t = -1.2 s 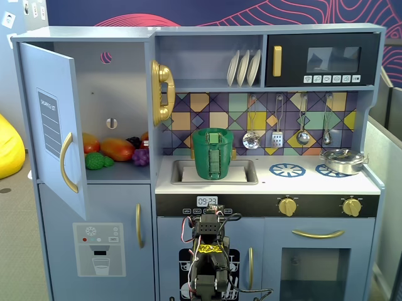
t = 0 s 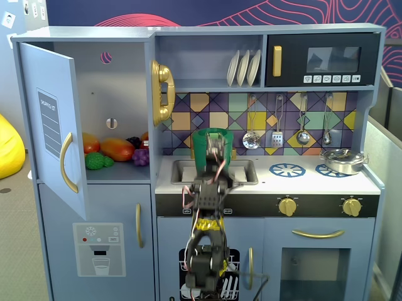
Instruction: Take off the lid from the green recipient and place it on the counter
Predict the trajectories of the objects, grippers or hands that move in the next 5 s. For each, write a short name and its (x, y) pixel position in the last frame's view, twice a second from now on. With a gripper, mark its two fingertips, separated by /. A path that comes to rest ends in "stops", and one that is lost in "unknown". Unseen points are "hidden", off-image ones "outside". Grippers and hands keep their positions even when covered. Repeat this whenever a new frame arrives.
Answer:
green lid: (213, 136) (213, 136) (213, 136) (213, 136) (213, 136) (213, 136) (224, 128) (256, 131) (280, 158) (282, 171) (280, 175)
robot gripper: (211, 151)/(219, 151) (209, 145)/(220, 145) (208, 138)/(220, 138) (207, 135)/(221, 135) (208, 136)/(221, 136) (209, 136)/(219, 136) (218, 129)/(228, 129) (246, 132)/(256, 133) (269, 159)/(279, 160) (271, 172)/(282, 173) (268, 169)/(282, 170)

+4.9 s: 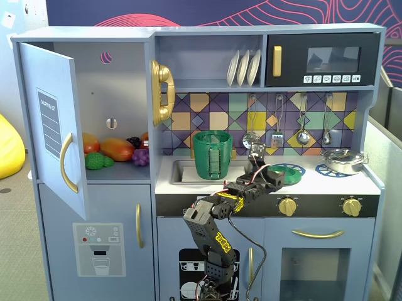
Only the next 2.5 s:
robot gripper: (269, 174)/(282, 175) (240, 177)/(253, 178) (218, 203)/(227, 204) (214, 220)/(219, 220) stops

